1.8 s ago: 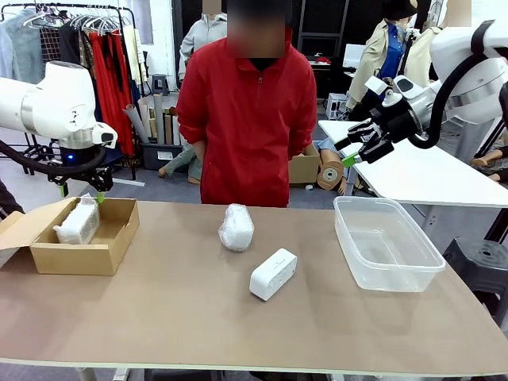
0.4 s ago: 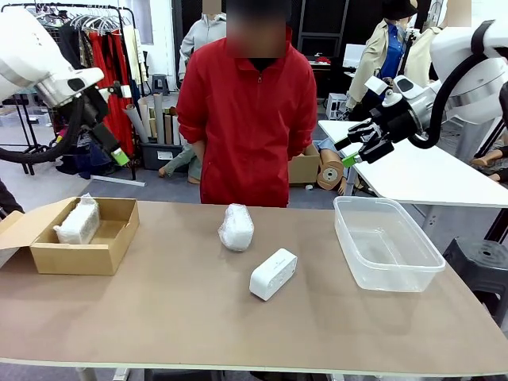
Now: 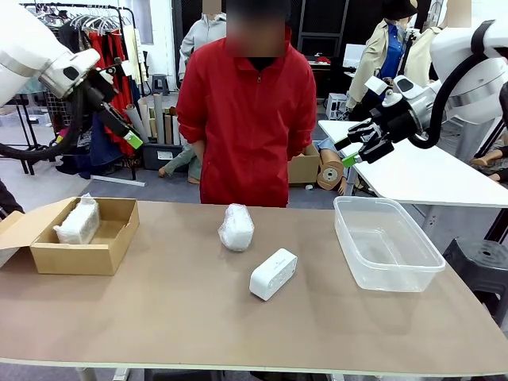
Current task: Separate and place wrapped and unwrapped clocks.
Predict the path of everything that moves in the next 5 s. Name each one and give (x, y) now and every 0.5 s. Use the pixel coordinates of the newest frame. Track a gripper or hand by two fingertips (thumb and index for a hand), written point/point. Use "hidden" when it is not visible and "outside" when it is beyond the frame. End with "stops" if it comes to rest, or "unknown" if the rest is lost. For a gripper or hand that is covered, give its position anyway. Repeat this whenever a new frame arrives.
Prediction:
hand on the right: outside outside outside outside outside (293, 210)/(298, 219) (293, 202)/(297, 212) (292, 189)/(295, 200) (286, 206)/(290, 225) (286, 212)/(291, 234) (286, 208)/(292, 229)
robot's left gripper: (139, 145)/(138, 136) (138, 146)/(146, 135) (137, 147)/(144, 135) (128, 148)/(140, 130) stops

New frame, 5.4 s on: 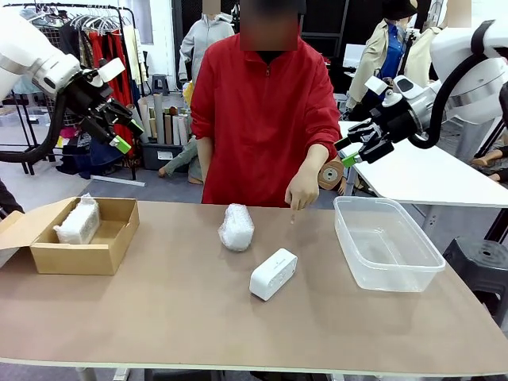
robot's right gripper: (336, 148)/(343, 163) (336, 148)/(343, 163) (330, 150)/(339, 166) (307, 175)/(324, 194) (298, 207)/(325, 229) (289, 221)/(314, 247) (289, 223)/(315, 248) (277, 231)/(303, 255) (271, 251)/(298, 274) (266, 259)/(293, 282) (264, 265)/(291, 286)

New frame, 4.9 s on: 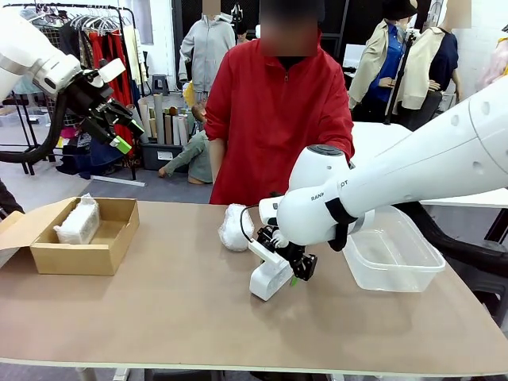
white unwrapped clock: (273, 274) (273, 275) (274, 276) (271, 267) (270, 251) (273, 249) (275, 246) (281, 218) (305, 181) (326, 164) (336, 157)
robot's right gripper: (264, 264)/(291, 285) (267, 272)/(284, 286) (269, 274)/(283, 285) (267, 271)/(281, 283) (263, 248)/(275, 262) (269, 243)/(279, 258) (269, 244)/(280, 259) (272, 229)/(279, 243) (304, 177)/(302, 191) (335, 159)/(326, 168) (339, 157)/(328, 165)

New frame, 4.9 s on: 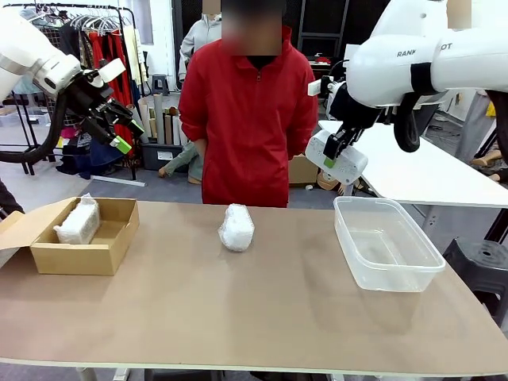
white unwrapped clock: (336, 157) (337, 158) (340, 161) (358, 171) (381, 194) (395, 218) (399, 222) (398, 229) (393, 238) (386, 242) (385, 247)
robot's right gripper: (339, 157)/(328, 164) (339, 158)/(328, 165) (340, 161)/(327, 166) (362, 172)/(347, 174) (383, 191)/(368, 191) (398, 219)/(381, 219) (402, 223)/(385, 223) (401, 227)/(384, 227) (397, 240)/(380, 239) (389, 244)/(373, 242) (389, 249)/(373, 247)

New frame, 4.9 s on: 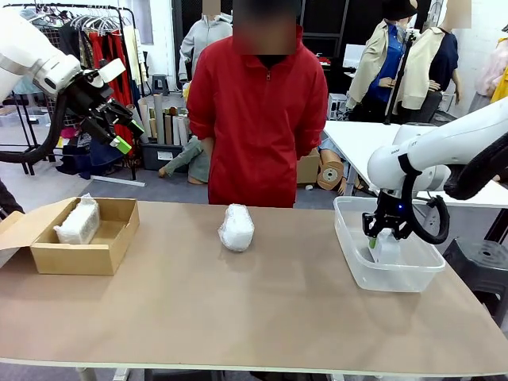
robot's right gripper: (388, 248)/(372, 246) (389, 252)/(373, 250) (391, 252)/(372, 250) (398, 250)/(367, 246) (399, 238)/(368, 235) (399, 240)/(368, 236) (401, 223)/(371, 221) (398, 210)/(375, 215) (386, 215)/(378, 224) (378, 216)/(371, 226) (379, 216)/(372, 226)

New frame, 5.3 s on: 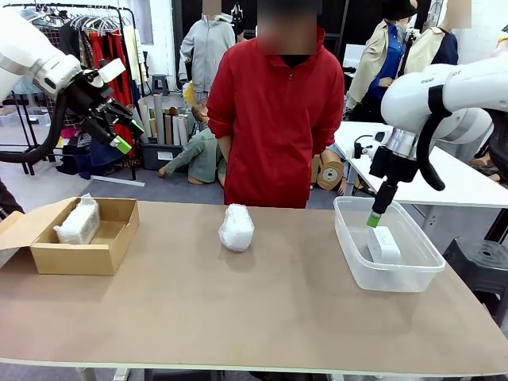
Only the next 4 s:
hand on the left: outside outside outside outside outside outside outside (210, 189)/(204, 193) (222, 165)/(218, 175)
robot's right gripper: (378, 216)/(371, 225) (361, 203)/(358, 213) (341, 178)/(342, 189) (330, 147)/(333, 162) (332, 151)/(340, 168) stops

